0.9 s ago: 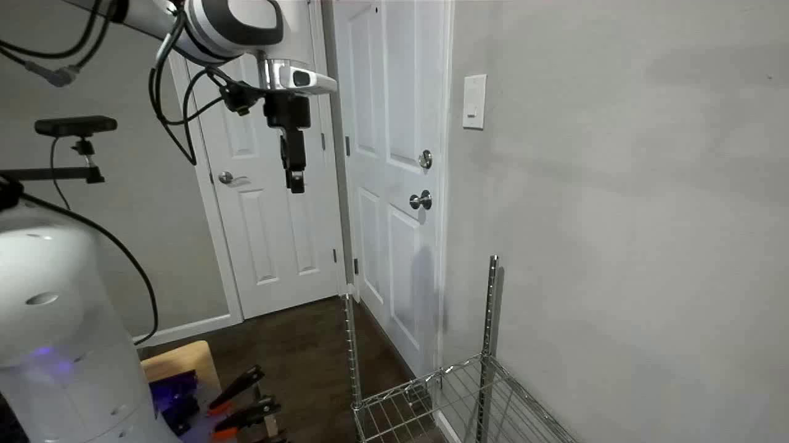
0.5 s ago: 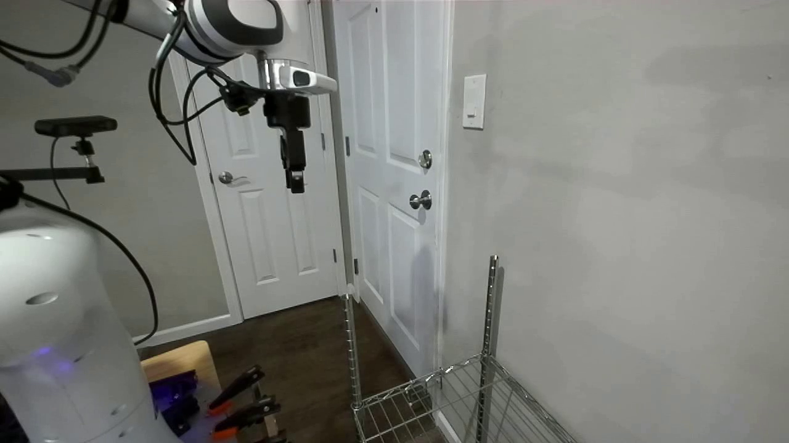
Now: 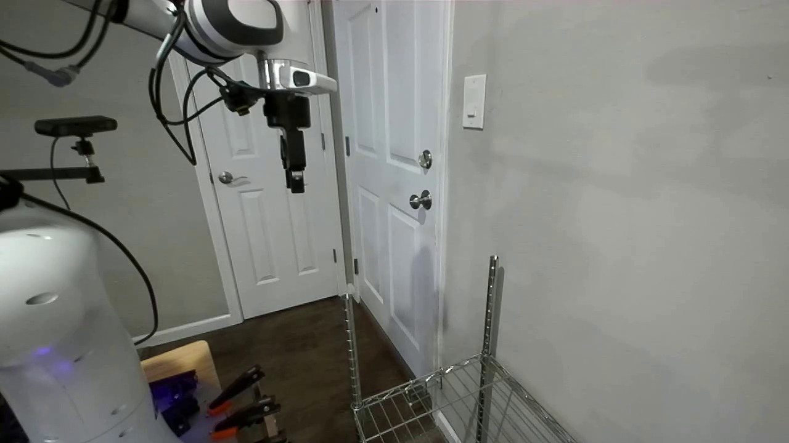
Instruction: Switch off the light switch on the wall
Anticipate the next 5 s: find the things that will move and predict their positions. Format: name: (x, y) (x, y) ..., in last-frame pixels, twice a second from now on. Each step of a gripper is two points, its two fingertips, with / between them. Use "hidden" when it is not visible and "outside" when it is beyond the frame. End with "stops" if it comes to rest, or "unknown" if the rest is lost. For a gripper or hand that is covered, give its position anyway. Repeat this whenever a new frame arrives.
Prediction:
gripper: (298, 193)/(294, 189) (306, 194)/(301, 190) (333, 186)/(324, 184) (364, 176)/(351, 176) (389, 169)/(377, 168) (405, 163)/(401, 163) (417, 158)/(417, 158) (434, 150)/(434, 150) stops

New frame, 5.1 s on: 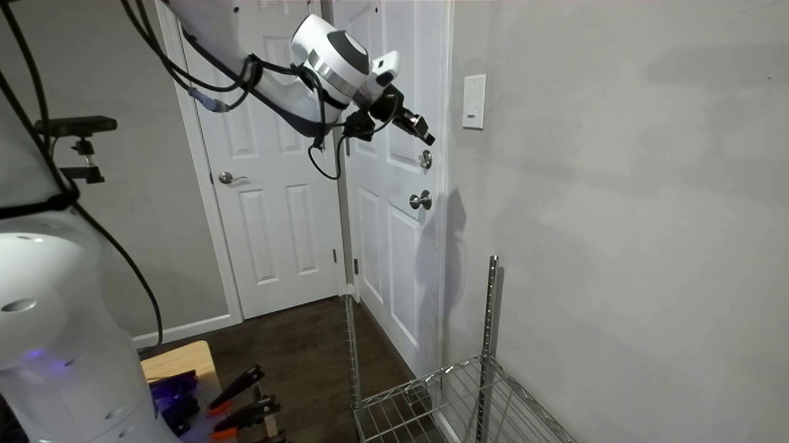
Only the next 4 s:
gripper: (432, 142)/(432, 142) (429, 129)/(428, 129) (431, 113)/(431, 113) (450, 119)/(450, 119) (477, 125)/(477, 125) (477, 124)/(477, 124) (471, 114)/(471, 114) stops

